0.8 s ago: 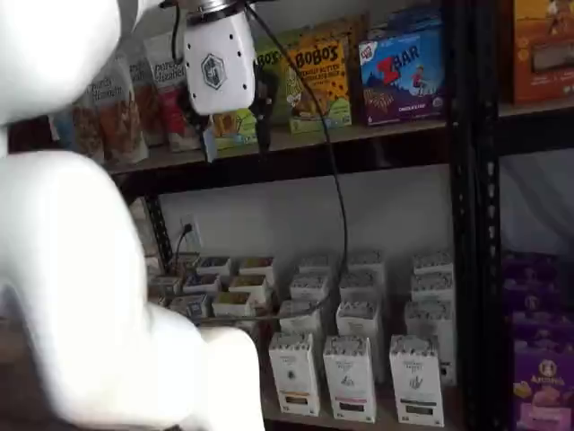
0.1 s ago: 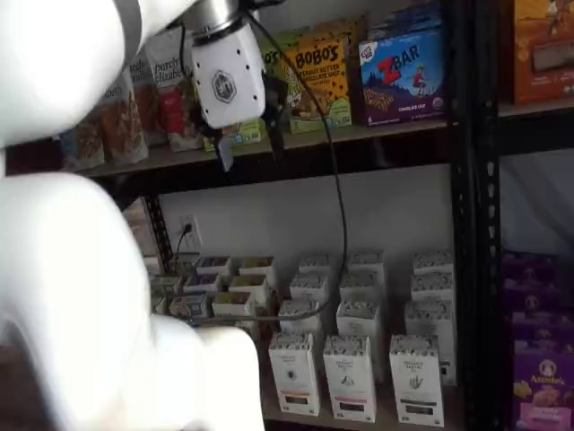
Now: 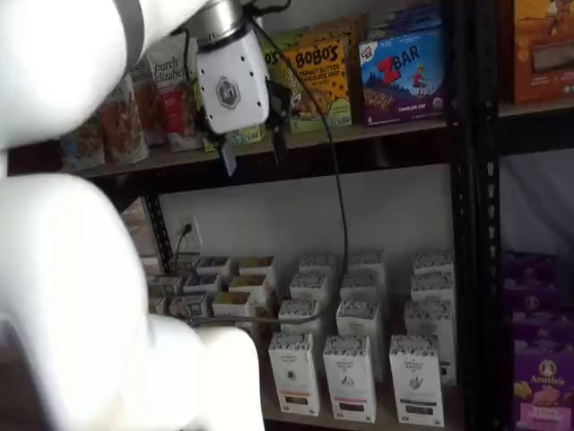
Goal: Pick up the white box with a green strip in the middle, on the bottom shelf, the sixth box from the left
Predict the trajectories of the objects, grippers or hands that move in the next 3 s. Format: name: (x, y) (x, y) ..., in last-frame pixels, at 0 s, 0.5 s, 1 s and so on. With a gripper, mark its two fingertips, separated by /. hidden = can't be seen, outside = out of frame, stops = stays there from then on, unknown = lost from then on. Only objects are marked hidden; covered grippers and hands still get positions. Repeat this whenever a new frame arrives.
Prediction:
gripper: (233, 168)/(280, 158) (249, 205)/(293, 197) (263, 239)/(305, 232) (287, 277)/(328, 272) (309, 309)/(349, 305) (318, 326)/(356, 321) (319, 329)/(355, 328)

